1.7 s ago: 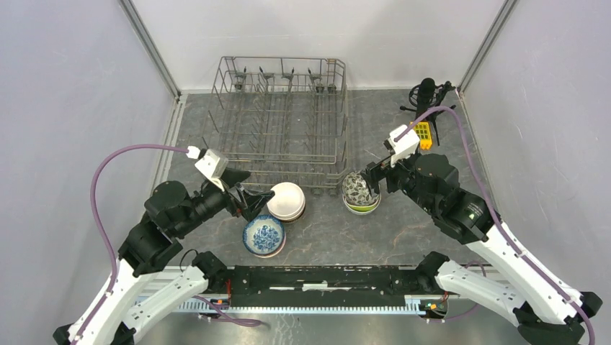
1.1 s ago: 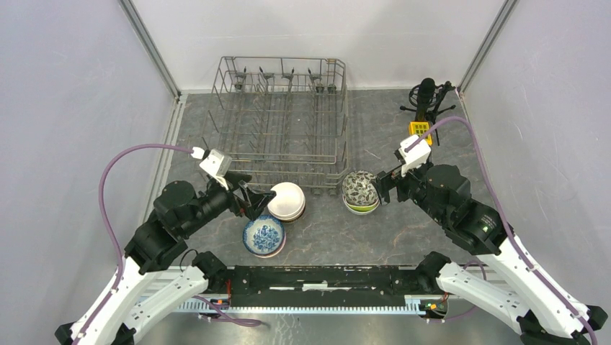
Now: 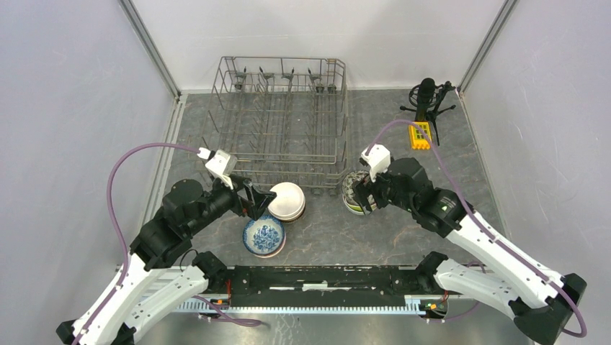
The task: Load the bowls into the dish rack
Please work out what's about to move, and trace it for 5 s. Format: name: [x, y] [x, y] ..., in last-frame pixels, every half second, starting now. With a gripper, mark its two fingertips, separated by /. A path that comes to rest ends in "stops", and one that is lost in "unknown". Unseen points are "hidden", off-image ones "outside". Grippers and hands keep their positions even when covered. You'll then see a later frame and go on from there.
black floral bowl with pink outside: [360, 189] hidden hidden hidden hidden [367, 192] [367, 192] [367, 192] [367, 192] [366, 195] [364, 200]
robot's right gripper: [355, 196]/[375, 179] [352, 207]/[371, 190] [347, 214]/[364, 197] [348, 214]/[363, 199] [353, 210]/[361, 203] [352, 212]/[365, 201] [360, 177]/[376, 166] [368, 158]/[376, 154] [371, 155]/[371, 155] [371, 170]/[371, 170] [371, 184]/[371, 184]

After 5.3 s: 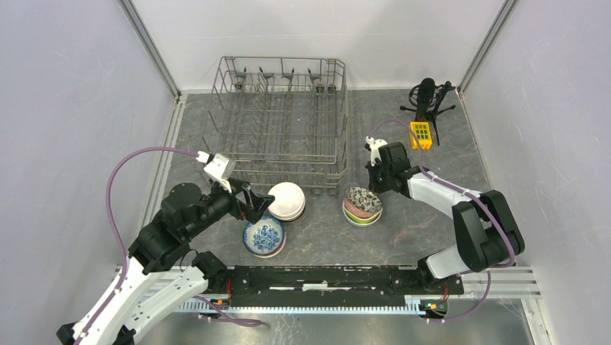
black floral bowl with pink outside: [363, 202] [355, 207] [348, 212] [347, 213] [345, 214] [339, 217] [330, 224] stops
green and white bowl stack: [363, 208] [355, 213] [346, 219] [345, 220] [343, 221] [337, 224] [328, 231] stops
robot's left gripper: [250, 183]/[273, 196] [250, 183]/[273, 196] [251, 183]/[274, 196] [251, 183]/[274, 196] [251, 183]/[274, 196] [251, 183]/[274, 196] [251, 183]/[274, 196] [252, 183]/[276, 196] [253, 184]/[276, 196] [252, 183]/[275, 195] [245, 169]/[272, 174]
robot's right gripper: [370, 187]/[370, 187] [366, 199]/[366, 199] [361, 211]/[361, 211] [363, 205]/[363, 205] [353, 195]/[353, 195] [349, 206]/[349, 206] [342, 217]/[342, 217] [346, 217]/[346, 217] [349, 171]/[360, 164] [336, 123]/[356, 115] [338, 102]/[356, 98]

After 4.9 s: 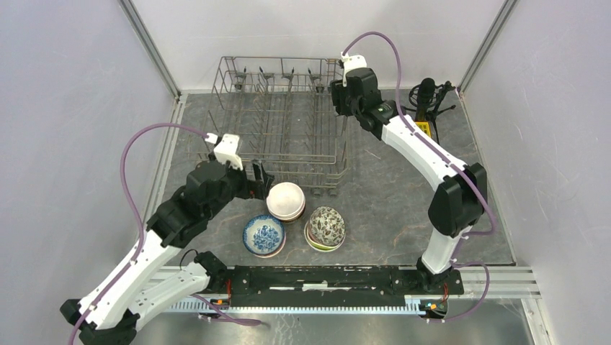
wire dish rack: [277, 125] [277, 125] [277, 125] [287, 128] [302, 130] stops
robot's left gripper: [245, 171]/[272, 176] [247, 159]/[276, 161] [240, 157]/[268, 154] [244, 158]/[270, 154] [242, 157]/[268, 151] [241, 152]/[267, 146] [240, 149]/[267, 142] [236, 149]/[263, 142] [229, 148]/[257, 143] [229, 162]/[257, 159] [242, 175]/[266, 176]
robot's right gripper: [338, 102]/[356, 99] [339, 95]/[351, 93] [345, 95]/[345, 95] [357, 105]/[357, 105] [370, 118]/[370, 118] [372, 120]/[373, 120] [373, 123]/[375, 123] [364, 129]/[374, 129] [361, 136]/[380, 133] [366, 157]/[386, 150] [347, 204]/[357, 189]

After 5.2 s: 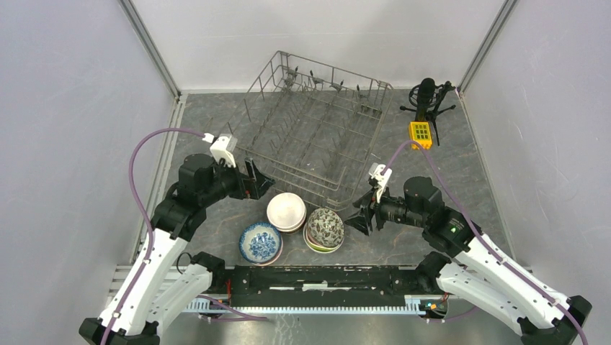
robot's left gripper: [251, 178]/[273, 181] [279, 207]/[299, 214] [294, 217]/[315, 225] [304, 221]/[319, 226] [305, 224]/[316, 227] [305, 226]/[310, 228] [309, 227]/[309, 227] [308, 223]/[308, 223] [307, 218]/[307, 218] [304, 218]/[304, 218] [309, 214]/[309, 214]
robot's right gripper: [344, 220]/[352, 205] [353, 213]/[364, 200] [368, 204]/[382, 193] [371, 207]/[385, 197] [370, 206]/[384, 196] [370, 207]/[384, 197] [369, 207]/[383, 198] [366, 207]/[382, 195] [357, 216]/[372, 199] [346, 227]/[355, 208] [341, 229]/[346, 213]

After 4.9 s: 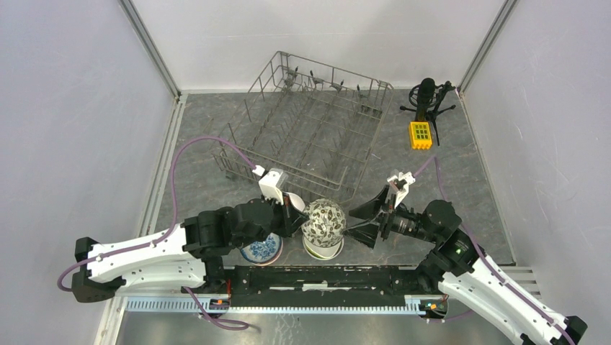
black floral bowl with pink outside: [324, 223] [328, 221] [328, 220] [330, 219] [330, 218] [330, 217] [330, 217] [328, 209] [326, 194] [323, 162] [327, 121]
robot's left gripper: [306, 215]/[306, 215] [311, 213]/[311, 213] [312, 213]/[312, 213] [314, 211]/[314, 211] [313, 209]/[313, 209] [313, 209]/[313, 209] [308, 206]/[316, 209] [302, 203]/[318, 208] [287, 192]/[310, 199] [265, 182]/[289, 188] [253, 180]/[279, 189]
robot's right gripper: [342, 230]/[348, 213] [339, 227]/[342, 213] [340, 223]/[341, 211] [339, 223]/[341, 211] [339, 223]/[341, 213] [339, 222]/[341, 213] [338, 219]/[342, 210] [337, 214]/[341, 205] [336, 202]/[341, 194] [326, 164]/[334, 158] [333, 122]/[344, 121]

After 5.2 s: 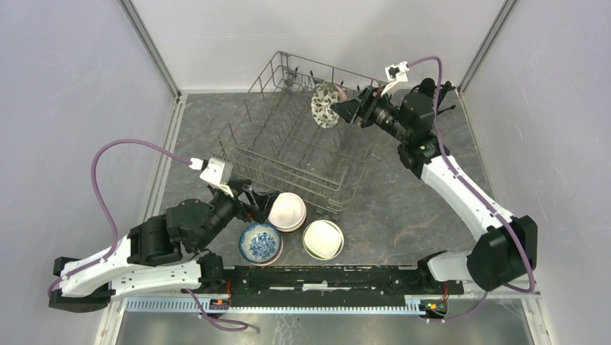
black floral bowl with pink outside: [328, 105] [337, 86] [344, 80] [359, 98] [366, 115] stops
robot's right gripper: [334, 105]/[346, 103] [339, 83]/[355, 79] [344, 77]/[360, 72] [348, 82]/[364, 74] [357, 72]/[357, 72] [355, 80]/[359, 78] [361, 90]/[380, 87] [360, 96]/[382, 95] [358, 104]/[382, 104] [357, 104]/[381, 107] [349, 103]/[372, 108]

